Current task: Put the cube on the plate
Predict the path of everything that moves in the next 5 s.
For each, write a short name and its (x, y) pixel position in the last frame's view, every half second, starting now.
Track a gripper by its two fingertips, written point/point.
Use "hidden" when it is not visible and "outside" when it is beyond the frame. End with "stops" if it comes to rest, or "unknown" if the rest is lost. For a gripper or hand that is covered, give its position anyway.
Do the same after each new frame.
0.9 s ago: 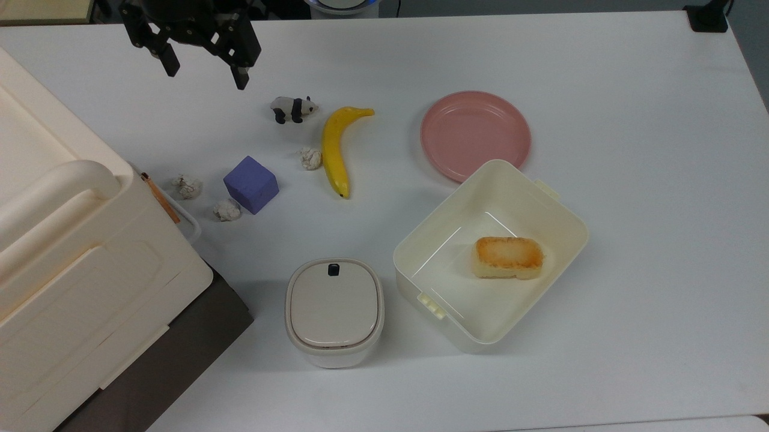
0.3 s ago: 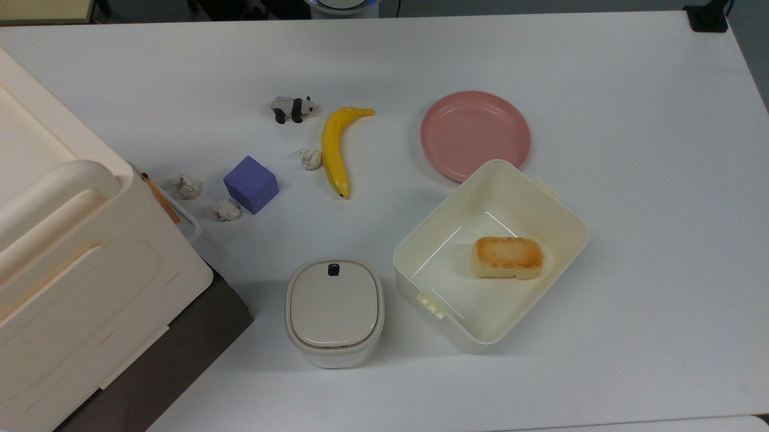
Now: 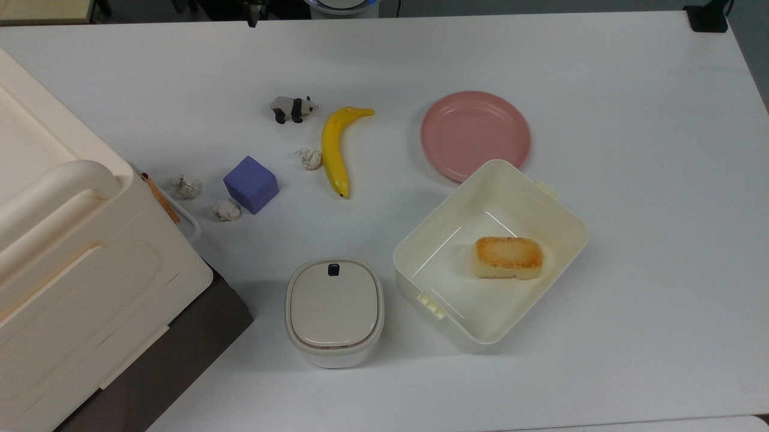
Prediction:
gripper: (184, 8)/(249, 21) (184, 8)/(252, 16) (194, 8)/(265, 15) (189, 11)/(260, 18) (192, 14)/(262, 20) (192, 14)/(262, 20) (188, 14)/(258, 20) (209, 42)/(275, 49) (251, 88)/(296, 121) (261, 142)/(291, 184) (242, 143)/(270, 186)

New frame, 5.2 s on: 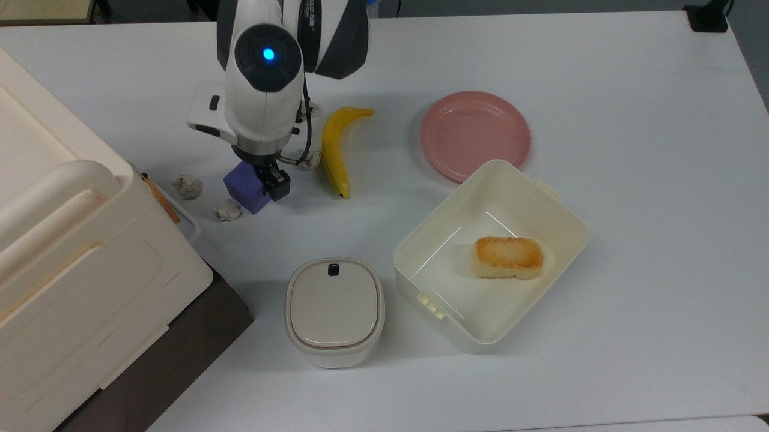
purple cube: (251, 185) (250, 185) (245, 183) (247, 148) (368, 119) (458, 92) (475, 110) (472, 125) (465, 132) stops
gripper: (239, 146)/(267, 189) (241, 153)/(268, 193) (243, 162)/(260, 188) (239, 130)/(263, 154) (353, 102)/(383, 117) (446, 76)/(474, 88) (465, 95)/(492, 110) (458, 104)/(488, 124) (433, 93)/(475, 122) (334, 19)/(392, 47) outside

